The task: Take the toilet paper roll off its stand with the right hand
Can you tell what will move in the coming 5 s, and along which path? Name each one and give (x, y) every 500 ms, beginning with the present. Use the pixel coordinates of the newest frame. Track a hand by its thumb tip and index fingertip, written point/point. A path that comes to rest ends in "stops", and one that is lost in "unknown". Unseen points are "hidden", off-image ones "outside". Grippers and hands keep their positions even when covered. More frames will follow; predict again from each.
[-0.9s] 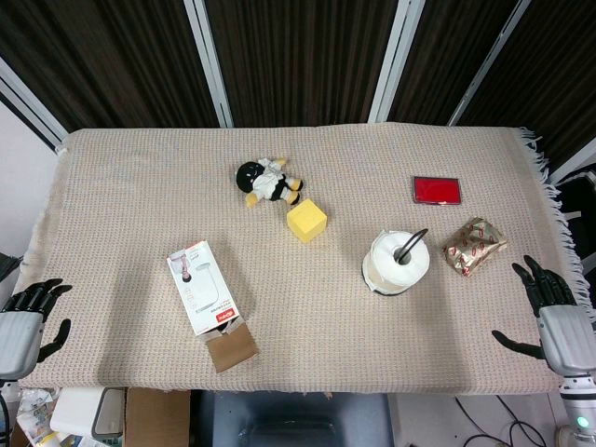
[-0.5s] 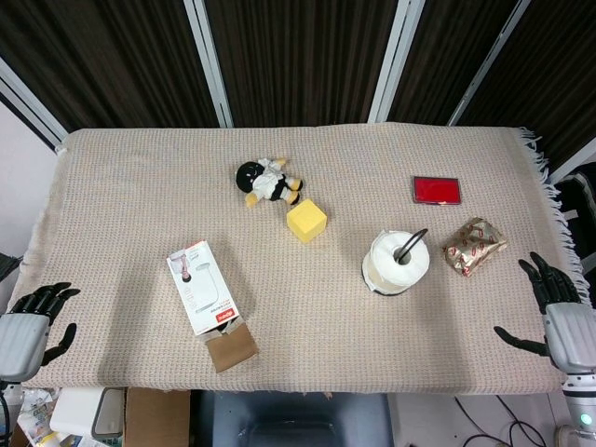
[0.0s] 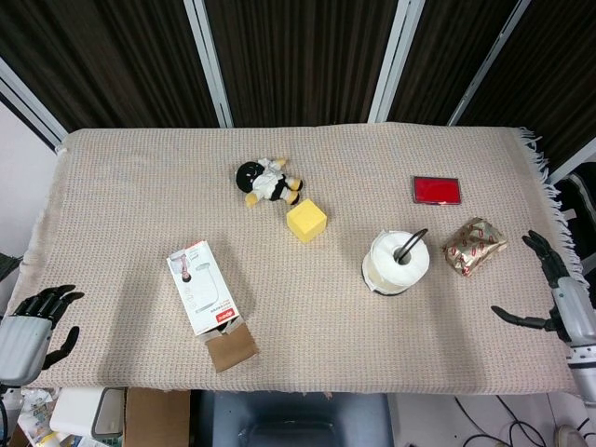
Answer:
white toilet paper roll: (396, 263) (396, 263) (395, 263) (393, 263) (393, 263) (405, 245) (446, 242) (487, 278) (483, 309) (472, 313) (478, 314)
right robot hand: (493, 307)/(523, 237) (430, 277)/(442, 213) (402, 280)/(411, 220) (382, 282)/(390, 224) (385, 277)/(396, 222) (396, 261)/(406, 214) (435, 273)/(453, 210) (475, 313)/(491, 246) (471, 335)/(479, 279) (457, 333)/(468, 281) (469, 341)/(477, 274)

